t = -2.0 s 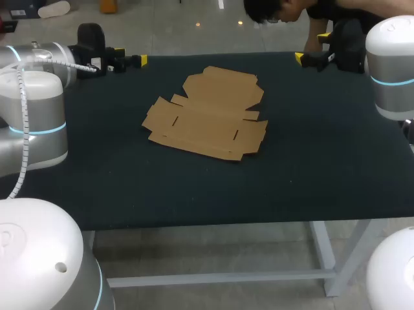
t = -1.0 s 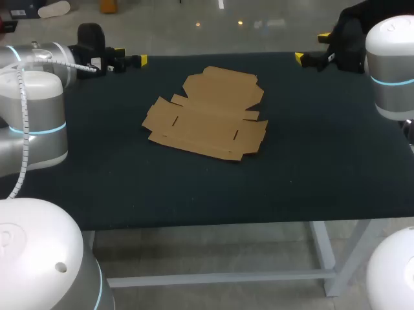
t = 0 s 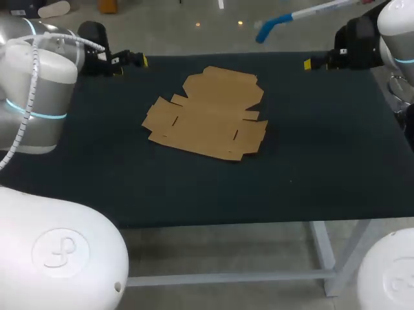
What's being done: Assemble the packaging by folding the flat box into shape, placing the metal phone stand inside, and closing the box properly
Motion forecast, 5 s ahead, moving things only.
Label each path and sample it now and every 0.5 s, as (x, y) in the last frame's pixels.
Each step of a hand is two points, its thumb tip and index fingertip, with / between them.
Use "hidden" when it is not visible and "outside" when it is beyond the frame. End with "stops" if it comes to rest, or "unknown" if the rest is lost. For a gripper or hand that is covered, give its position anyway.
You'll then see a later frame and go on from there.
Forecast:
flat brown cardboard box: (208, 116) (208, 116) (208, 116) (208, 116) (208, 116) (208, 116) (208, 116) (208, 116) (208, 116) (207, 120) (206, 130)
blue and white hockey stick: (309, 13) hidden hidden hidden hidden hidden hidden (279, 6) (340, 3) (359, 2) (335, 1)
human hand: (363, 1)/(366, 3) outside outside outside outside outside outside outside (345, 2)/(350, 7) (342, 2)/(346, 6) (337, 2)/(340, 7)
robot's left gripper: (130, 66) (130, 75) (131, 75) (128, 77) (122, 84) (120, 88) (119, 92) stops
robot's right gripper: (321, 65) (323, 72) (323, 71) (315, 83) (311, 96) (302, 106) (283, 121) (272, 130) (265, 131) (262, 133) (265, 139)

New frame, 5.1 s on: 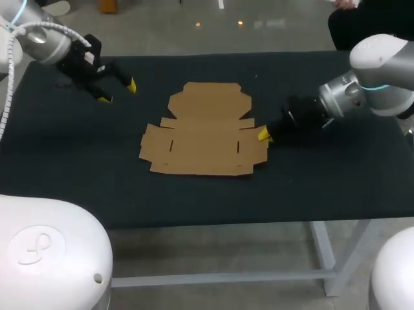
flat brown cardboard box: (206, 132) (205, 134) (205, 134) (204, 134) (204, 136) (206, 143) (208, 150) stops
blue and white hockey stick: (330, 1) (330, 1) (330, 1) (328, 1) (325, 1) (308, 0) (285, 0) (285, 0) (284, 0) (280, 0) (277, 5)
robot's right gripper: (264, 139) (269, 139) (270, 138) (268, 144) (262, 146) (269, 148) (272, 153) (272, 154) (273, 155) (288, 139) (302, 122)

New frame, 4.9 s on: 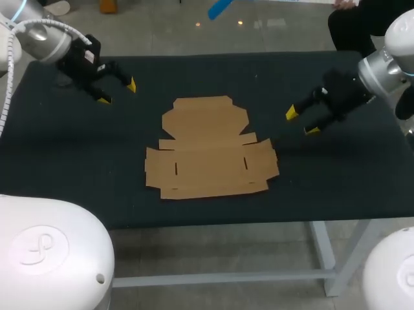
blue and white hockey stick: (275, 1) (286, 22) (301, 38) (309, 43) (310, 45) (310, 45) (297, 31) (301, 38) (308, 47) (312, 47) (322, 47)
human hand: (334, 3)/(337, 8) (332, 5)/(337, 12) (332, 5)/(336, 14) (331, 4)/(334, 15) (334, 3)/(342, 12) (334, 3)/(339, 14) (332, 3)/(335, 15) (333, 3)/(337, 16) (335, 5)/(341, 17) (335, 6)/(345, 17) (338, 10)/(350, 16)
robot's left gripper: (119, 93) (119, 104) (123, 115) (123, 113) (127, 121) (139, 128) (147, 132) (149, 131) (148, 136) (151, 138) (153, 139)
robot's right gripper: (301, 123) (306, 116) (307, 115) (307, 115) (294, 116) (282, 121) (274, 126) (273, 125) (268, 129) (265, 132) (262, 133)

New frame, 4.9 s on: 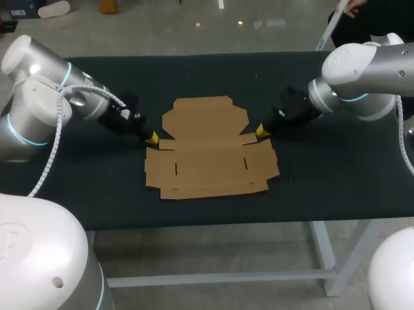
blue and white hockey stick: (320, 47) (331, 45) (334, 44) (310, 41) (303, 33) (317, 23) (332, 12) (335, 8) (332, 8) hidden hidden
human hand: (337, 9)/(349, 16) (340, 11)/(353, 15) (342, 12)/(354, 15) (340, 8)/(351, 15) (339, 5)/(349, 13) (338, 3)/(347, 9) (337, 2)/(346, 5) (335, 3)/(343, 7) (332, 3)/(339, 10) outside outside
robot's left gripper: (153, 139) (151, 140) (153, 144) (156, 144) (159, 143) (160, 141) (162, 142) (165, 142) (170, 140) (173, 139) (174, 138)
robot's right gripper: (262, 133) (258, 133) (257, 134) (256, 134) (254, 134) (253, 134) (251, 135) (249, 134) (246, 134) (243, 134) (240, 136)

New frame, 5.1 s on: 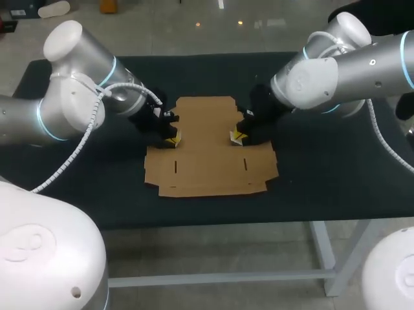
blue and white hockey stick: hidden hidden hidden hidden hidden hidden (345, 4) (348, 4) hidden hidden (360, 4)
human hand: outside outside outside outside outside outside (340, 2)/(350, 2) (344, 2)/(353, 1) outside outside (354, 4)/(364, 1)
robot's left gripper: (174, 138) (178, 139) (182, 141) (184, 142) (184, 142) (179, 137) (165, 131) (153, 132) (147, 141) (144, 162) (144, 178)
robot's right gripper: (240, 136) (238, 137) (237, 138) (238, 139) (238, 139) (241, 135) (255, 133) (268, 129) (278, 138) (285, 156) (288, 174)

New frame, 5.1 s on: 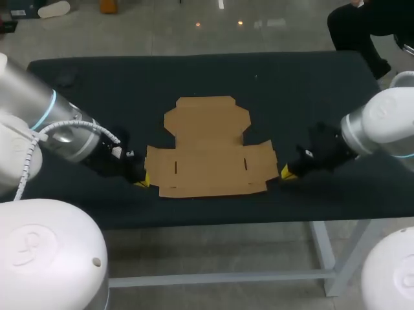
blue and white hockey stick: (360, 4) hidden (360, 2) (364, 2) hidden hidden (294, 22) (295, 82) (299, 88) (289, 75) hidden
human hand: (354, 4)/(364, 1) outside (353, 2)/(361, 1) (356, 3)/(365, 1) outside outside outside (333, 8)/(349, 9) (338, 19)/(351, 19) (332, 14)/(346, 15) (344, 3)/(354, 5)
robot's left gripper: (144, 181) (145, 190) (148, 193) (149, 193) (150, 193) (152, 193) (157, 191) (160, 189) (160, 188) (156, 187) (157, 186)
robot's right gripper: (288, 175) (284, 181) (276, 184) (270, 184) (268, 183) (268, 184) (266, 182) (263, 180) stops

